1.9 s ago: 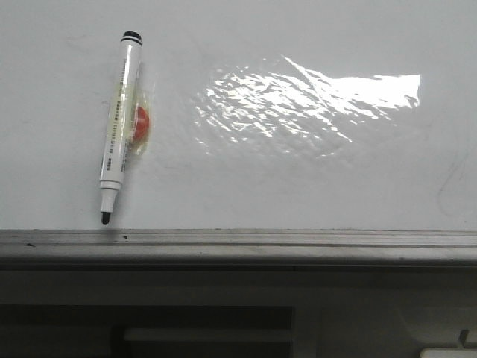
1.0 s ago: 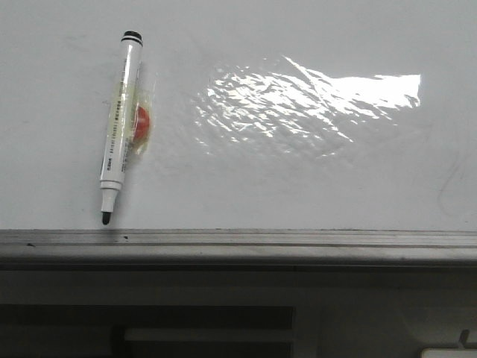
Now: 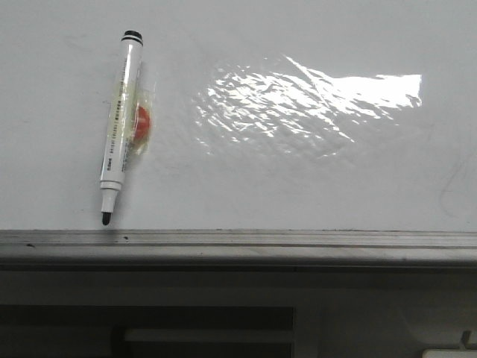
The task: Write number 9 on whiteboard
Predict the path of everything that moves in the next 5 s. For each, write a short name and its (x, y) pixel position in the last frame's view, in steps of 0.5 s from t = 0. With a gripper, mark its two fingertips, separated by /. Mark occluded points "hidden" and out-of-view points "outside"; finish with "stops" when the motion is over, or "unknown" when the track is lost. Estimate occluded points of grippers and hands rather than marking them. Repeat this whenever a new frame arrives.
white marker with taped red magnet: (121, 127) (121, 127) (121, 127) (121, 127) (121, 127) (121, 127) (121, 127) (121, 127) (147, 111) (204, 134) (238, 153)
left gripper: outside outside outside outside outside outside (124, 156)/(111, 151) (136, 179)/(125, 172) (147, 174)/(136, 166) (179, 218)/(162, 191) (199, 252)/(181, 212)

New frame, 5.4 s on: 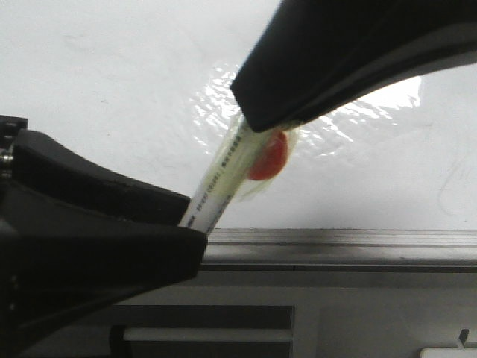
white marker with taped red magnet: (238, 154) (292, 69) (319, 0) (246, 28) (297, 0) (283, 79) (250, 103) (223, 115) (168, 109) (150, 123) (143, 128)
left gripper: (199, 254)/(185, 213) (134, 156)/(123, 138) (82, 78)/(73, 78) (83, 79)/(75, 81) (83, 79)/(75, 81) (116, 126)/(90, 103) (176, 162)/(142, 134) (226, 189)/(187, 159) (187, 158)/(165, 147) (170, 166)/(134, 127) (144, 156)/(102, 130)
right gripper: (244, 108)/(287, 113) outside outside (257, 0)/(280, 3) outside (287, 39)/(322, 47) (255, 50)/(296, 60) (221, 57)/(275, 75) (190, 53)/(293, 90) (195, 64)/(298, 99) (222, 56)/(303, 83)

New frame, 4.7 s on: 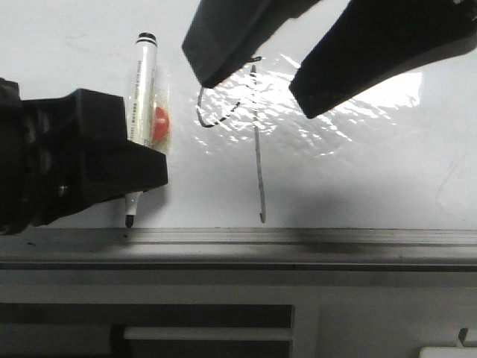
left gripper: (163, 169)/(121, 119) (131, 148)/(90, 137) (99, 126)/(58, 155) outside outside outside outside outside outside outside outside
right gripper: (197, 69)/(300, 102) (238, 47)/(305, 70) (280, 25)/(310, 39) outside outside outside outside outside outside outside outside

